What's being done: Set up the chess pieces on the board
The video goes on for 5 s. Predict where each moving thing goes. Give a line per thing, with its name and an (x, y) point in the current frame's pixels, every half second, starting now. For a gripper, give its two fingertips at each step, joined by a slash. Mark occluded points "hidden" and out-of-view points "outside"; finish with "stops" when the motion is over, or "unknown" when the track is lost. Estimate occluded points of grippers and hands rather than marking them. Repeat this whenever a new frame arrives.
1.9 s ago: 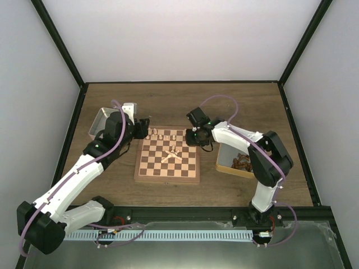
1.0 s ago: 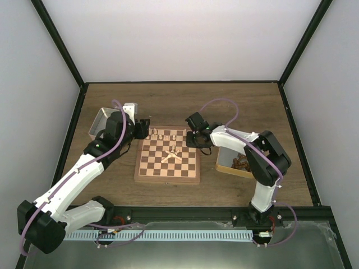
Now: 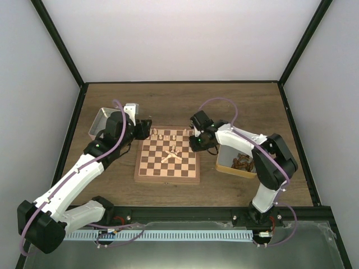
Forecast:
light wooden pawn: hidden (184, 142) (175, 136) (172, 134) (171, 134) (170, 129) (169, 124) (168, 122) (167, 123) (180, 139) hidden
robot's left gripper: (140, 120)/(151, 121) (144, 121)/(155, 122) (162, 131)/(169, 132) (170, 132)/(173, 131) (172, 131)/(172, 131) (170, 123)/(171, 122) (169, 119)/(169, 118) (168, 119)/(168, 118) (159, 120)/(164, 118) (130, 112)/(144, 113) (129, 114)/(144, 115)
robot's right gripper: (193, 148)/(195, 147) (188, 145)/(189, 145) (174, 138)/(175, 136) (172, 137)/(172, 136) (171, 137)/(172, 135) (172, 137)/(174, 136) (173, 123)/(172, 125) (170, 122)/(170, 123) (169, 124)/(169, 125) (180, 140)/(182, 140) (184, 137)/(186, 136)

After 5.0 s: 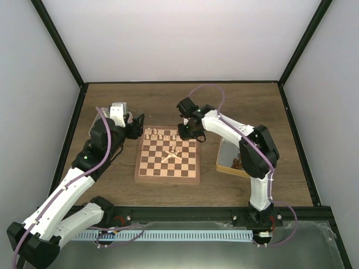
robot's left gripper: (129, 114)/(144, 115) (130, 114)/(144, 115) (130, 115)/(144, 116) (130, 115)/(144, 116) (130, 115)/(144, 116) (130, 115)/(144, 116) (131, 115)/(145, 116) (134, 116)/(148, 117) (135, 116)/(148, 118) (143, 135)/(155, 135) (149, 154)/(159, 151)
robot's right gripper: (184, 137)/(186, 137) (185, 138)/(187, 138) (184, 137)/(187, 136) (185, 137)/(188, 137) (185, 137)/(187, 136) (183, 136)/(188, 135) (180, 131)/(187, 130) (173, 156)/(181, 154) (174, 159)/(180, 157) (176, 160)/(180, 158) (174, 160)/(176, 159)

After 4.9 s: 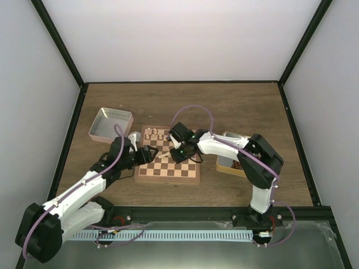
light wooden king: (171, 157) (167, 157) (165, 158) (165, 158) (165, 156) hidden hidden (163, 143) (163, 135) (164, 132) (167, 128)
light wooden queen: (163, 156) (160, 157) (159, 159) (158, 161) stops
light wooden bishop: (169, 153) (164, 152) (163, 154) hidden (170, 161) stops
robot's left gripper: (148, 152)/(158, 150) (152, 161)/(160, 157) (155, 159)/(162, 156) (159, 156)/(164, 153) (160, 156)/(162, 155) (156, 149)/(163, 147) (162, 149)/(164, 148) (163, 144)/(164, 143) (162, 130)/(163, 128) (163, 128)/(163, 126) (149, 127)/(157, 123)
robot's right gripper: (174, 159)/(176, 158) (169, 161)/(171, 160) (168, 163)/(170, 162) (166, 161)/(168, 161) (166, 158)/(168, 157) (164, 157)/(166, 156) (162, 154)/(164, 153) (163, 147)/(170, 145) (165, 133)/(168, 136) (167, 132)/(167, 133) (169, 127)/(171, 128)

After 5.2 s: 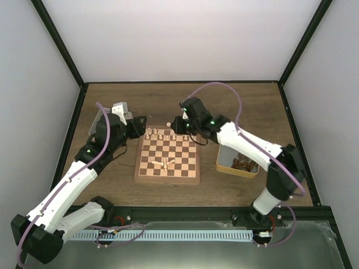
robot's left gripper: (134, 120)/(146, 118) (125, 121)/(139, 121) (123, 122)/(138, 121) (123, 122)/(138, 122) (123, 123)/(138, 123) (123, 123)/(138, 123) (123, 123)/(138, 123) (123, 123)/(138, 123) (124, 123)/(139, 123) (129, 125)/(143, 124) (133, 144)/(144, 141)
robot's right gripper: (171, 126)/(174, 126) (171, 126)/(174, 125) (172, 130)/(175, 129) (173, 132)/(177, 130) (171, 130)/(177, 128) (169, 125)/(174, 124) (170, 125)/(173, 125) (170, 126)/(174, 125) (170, 120)/(178, 119) (170, 159)/(178, 158) (162, 162)/(168, 158)

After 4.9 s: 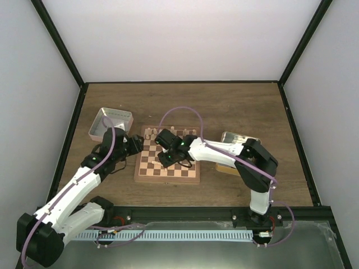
light wooden queen: (158, 163) (158, 163) (158, 163) hidden hidden (154, 158) (154, 155) (154, 147) (162, 127) hidden hidden
robot's left gripper: (133, 142)/(143, 139) (143, 157)/(152, 153) (139, 158)/(145, 154) (140, 160)/(146, 155) (145, 159)/(151, 153) (151, 156)/(155, 151) (153, 153)/(154, 152) (148, 140)/(150, 139) (158, 118)/(160, 118) (161, 122)/(163, 122) (164, 125)/(166, 126)
robot's right gripper: (161, 161)/(167, 158) (163, 162)/(169, 158) (158, 162)/(162, 159) (158, 166)/(161, 162) (159, 162)/(161, 159) (155, 158)/(157, 155) (155, 158)/(157, 156) (162, 152)/(170, 146) (183, 134)/(192, 133) (191, 134)/(201, 135) (191, 135)/(202, 136)

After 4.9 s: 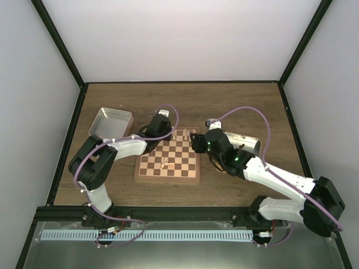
robot's left gripper: (164, 126)/(166, 126) (165, 124)/(167, 125) (164, 125)/(167, 125) (163, 126)/(168, 127) (162, 120)/(168, 122) (156, 126)/(165, 126) (151, 150)/(158, 150) (151, 151)/(157, 150) (145, 151)/(151, 150) (147, 154)/(154, 152) (156, 157)/(162, 155)
robot's right gripper: (191, 135)/(201, 136) (192, 135)/(202, 136) (191, 136)/(202, 136) (191, 136)/(202, 136) (191, 136)/(202, 137) (186, 141)/(196, 141) (177, 151)/(187, 150) (167, 166)/(174, 162) (169, 165)/(173, 161) (169, 163)/(172, 161) (168, 162)/(171, 159)

